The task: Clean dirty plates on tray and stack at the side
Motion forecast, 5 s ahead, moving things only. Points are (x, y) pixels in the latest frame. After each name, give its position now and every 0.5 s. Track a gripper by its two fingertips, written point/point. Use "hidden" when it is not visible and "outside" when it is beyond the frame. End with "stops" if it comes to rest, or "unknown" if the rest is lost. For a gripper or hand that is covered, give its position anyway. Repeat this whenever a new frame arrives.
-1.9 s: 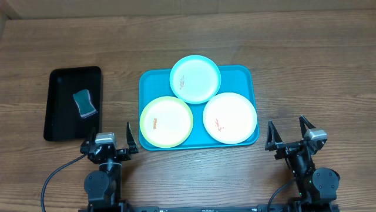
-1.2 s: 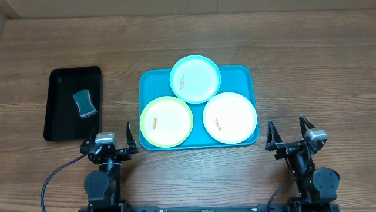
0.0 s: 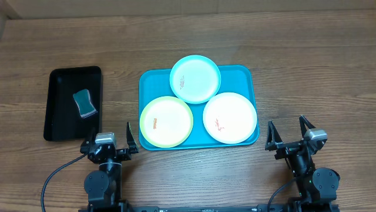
robot's left gripper: (95, 128)/(127, 124) (96, 126)/(128, 122) (108, 116)/(143, 131) (91, 112)/(132, 124) (96, 71)/(133, 80) (90, 62)/(125, 61) (56, 84)/(84, 68) (43, 93)/(69, 72) (47, 98)/(72, 78) (63, 108)/(83, 93) (75, 115)/(95, 103)

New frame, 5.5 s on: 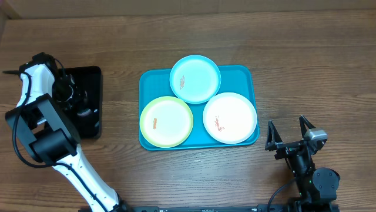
green sponge: (84, 104) (83, 103) (82, 102) (81, 102) (82, 104) (82, 105) (81, 106) (80, 104) (76, 99) (78, 102) (79, 104)
robot's left gripper: (83, 110)/(86, 109) (80, 119)/(96, 110) (73, 115)/(96, 103) (67, 100)/(86, 91) (69, 110)/(93, 99) (85, 114)/(86, 113) (70, 113)/(93, 100) (81, 107)/(82, 106) (73, 97)/(74, 96) (74, 103)/(82, 98) (73, 105)/(85, 99)

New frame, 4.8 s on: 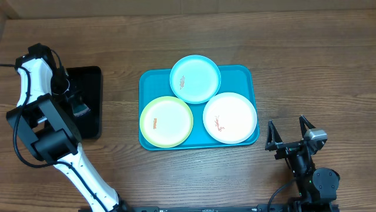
green sponge: (79, 104) (79, 104) (79, 105) (74, 92) (73, 85) (78, 100) (69, 88) (89, 81) (133, 91) (147, 104) (162, 117)
robot's left gripper: (72, 106)/(86, 98) (73, 105)/(84, 99) (75, 107)/(81, 104) (74, 102)/(74, 102) (68, 79)/(68, 79) (71, 94)/(71, 94) (79, 105)/(79, 105) (73, 69)/(73, 69) (152, 101)/(152, 101) (172, 124)/(172, 124) (167, 123)/(167, 123)

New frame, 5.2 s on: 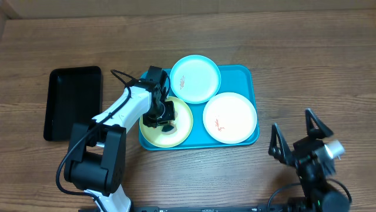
green sponge: (168, 122) (168, 121) (167, 121) (167, 121) (167, 121) (167, 121) (168, 120) (167, 117) (163, 112) (166, 115) (155, 106)
robot's left gripper: (166, 123)/(166, 123) (164, 121)/(165, 121) (165, 121)/(165, 121) (165, 121)/(165, 121) (165, 121)/(165, 121) (165, 121)/(165, 121) (167, 121)/(167, 121) (155, 125)/(155, 125) (154, 114)/(154, 114) (166, 115)/(166, 115) (142, 114)/(142, 114)
robot's right gripper: (275, 122)/(306, 109) (278, 108)/(313, 98) (247, 76)/(268, 73) (200, 95)/(212, 96) (192, 106)/(200, 107) (187, 115)/(194, 116) (192, 116)/(192, 116) stops

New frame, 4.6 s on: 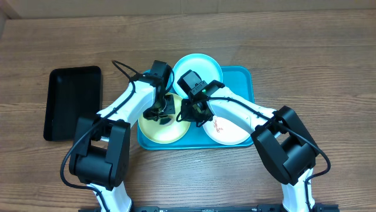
green sponge: (166, 115) (152, 103) (116, 87) (91, 87) (92, 88) (92, 88) (92, 88) (94, 87) (98, 85) (106, 82) (115, 80)
yellow-green plate: (164, 118) (164, 117) (177, 92) (168, 78) (171, 80) (171, 92) (257, 58) (290, 75) (281, 81) (279, 80) (279, 78)
robot's left gripper: (160, 117)/(160, 117) (144, 105)/(144, 105) (119, 73)/(119, 73) (87, 86)/(87, 86) (88, 88)/(88, 88) (88, 89)/(88, 89) (88, 89)/(88, 89) (91, 88)/(91, 88) (92, 86)/(92, 86) (106, 83)/(106, 82) (110, 81)/(110, 81)
robot's right gripper: (191, 117)/(191, 117) (191, 117)/(191, 117) (202, 90)/(202, 90) (189, 72)/(189, 72) (185, 68)/(185, 68) (199, 79)/(199, 79) (292, 68)/(292, 68) (313, 89)/(313, 89) (286, 75)/(295, 81) (218, 68)/(235, 73) (222, 74)/(228, 77)

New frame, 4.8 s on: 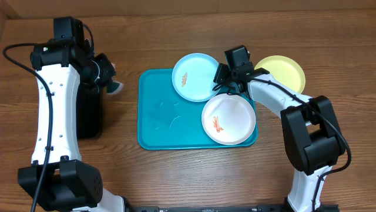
green sponge: (113, 81) (118, 80) (132, 83) (158, 95) (169, 107) (158, 108) (162, 100) (169, 95) (161, 97) (153, 100) (125, 73)
light blue plate: (197, 77) (194, 78) (185, 86) (171, 102) (168, 105) (167, 105) (171, 100) (175, 97) (171, 100) (166, 104) (171, 99)
robot's left gripper: (110, 82)/(110, 82) (111, 81)/(111, 81) (129, 80)/(129, 80) (160, 96)/(160, 96) (168, 110)/(168, 110) (144, 110)/(144, 110) (160, 96)/(161, 96) (179, 94)/(179, 94) (179, 100)/(179, 100) (144, 100)/(144, 100) (120, 69)/(121, 69)
robot's right gripper: (219, 74)/(232, 78) (221, 79)/(226, 81) (205, 88)/(205, 88) (197, 103)/(197, 103) (195, 105)/(196, 105) (194, 105)/(194, 105) (200, 102)/(200, 102) (201, 101)/(201, 101) (199, 102)/(199, 102) (192, 105)/(192, 105) (197, 98)/(197, 98)

